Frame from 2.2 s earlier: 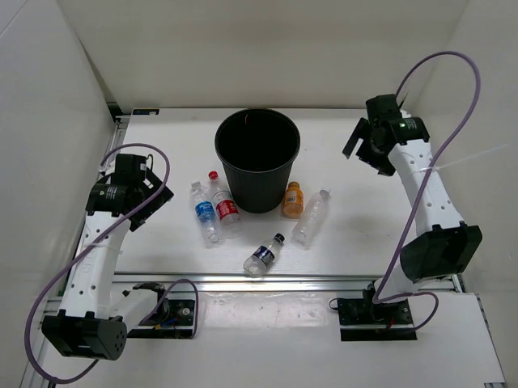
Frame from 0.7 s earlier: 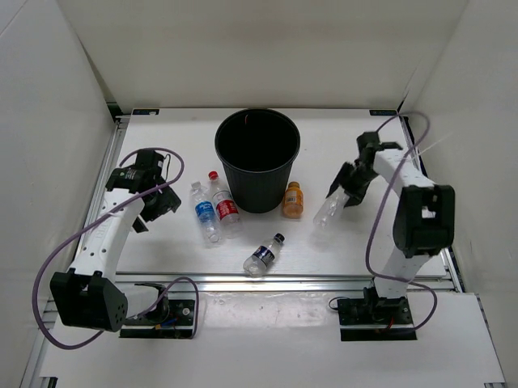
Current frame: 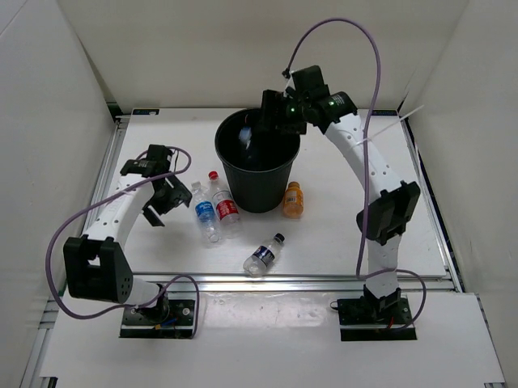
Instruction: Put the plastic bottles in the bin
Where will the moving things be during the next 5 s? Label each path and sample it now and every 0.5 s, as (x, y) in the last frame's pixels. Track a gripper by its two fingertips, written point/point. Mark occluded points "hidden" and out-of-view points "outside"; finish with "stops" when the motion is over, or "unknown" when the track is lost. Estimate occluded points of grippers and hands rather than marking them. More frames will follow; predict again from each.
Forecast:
clear unlabeled bottle: (253, 133) (269, 165) (267, 167) (266, 167) (266, 168) (265, 169) (265, 169) (265, 169) (265, 169) hidden hidden
blue-label water bottle: (206, 213) (206, 213) (191, 188) (207, 113) (234, 118) (254, 159) stops
red-label bottle with red cap: (224, 205) (224, 205) (224, 205) (224, 205) (224, 205) (224, 205) (224, 205) (207, 156) (190, 77) (237, 97) (278, 128)
robot's left gripper: (163, 224)/(186, 207) (190, 221)/(210, 205) (189, 225)/(203, 216) (188, 102)/(204, 91) (200, 138)/(227, 126) (190, 210)/(209, 194) (208, 207)/(227, 193) (209, 220)/(220, 212) (186, 83)/(200, 73) (231, 130)/(259, 122) (154, 160)/(182, 143)
robot's right gripper: (256, 127)/(281, 130) (287, 114)/(314, 117) (295, 132)/(322, 136) (300, 148)/(327, 153) (308, 151)/(334, 157) (310, 152)/(335, 159) (315, 159)/(341, 166) (323, 168)/(349, 175) (317, 171)/(342, 180) (317, 171)/(342, 181) (305, 184)/(325, 199)

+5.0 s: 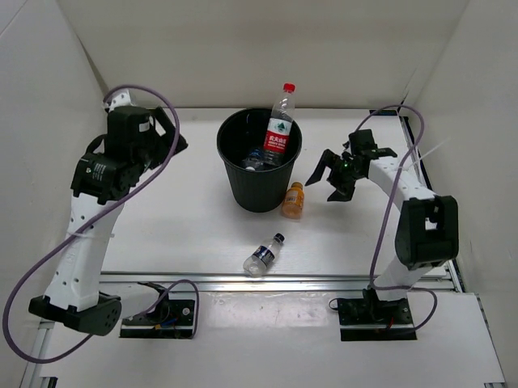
blue-label water bottle: (254, 160) (252, 160) (247, 160) (247, 160) (256, 157) (266, 154) (267, 154) (267, 154) hidden (267, 156) (267, 158)
red-label bottle with red cap: (278, 128) (273, 130) (262, 140) (263, 140) (275, 138) (288, 134) stops
small orange bottle: (293, 201) (296, 204) (308, 207) (300, 138) (251, 135) (249, 141) (251, 141) (251, 141) hidden (251, 141) (252, 141)
small dark-label bottle with black cap: (264, 255) (264, 255) (264, 255) (264, 255) (264, 255) (264, 255) (265, 251) (268, 242) (283, 159) (267, 126) (270, 130)
black bin: (259, 159) (258, 159) (255, 158) (255, 158) (263, 156) (271, 153) stops
robot's left gripper: (154, 155)/(182, 138) (140, 188)/(168, 170) (139, 194)/(166, 176) (181, 213)/(205, 198) (211, 215)/(236, 206) (248, 237)/(273, 247) (253, 249)/(275, 260) (260, 245)/(273, 252) (268, 138)/(284, 140) (255, 123)/(278, 119) (174, 160)/(202, 146)
robot's right gripper: (307, 185)/(327, 199) (283, 195)/(301, 209) (300, 203)/(313, 214) (293, 94)/(309, 102) (273, 132)/(298, 138) (305, 129)/(331, 137) (307, 136)/(332, 144) (316, 146)/(341, 156) (320, 153)/(344, 165) (326, 150)/(351, 162) (338, 151)/(362, 167)

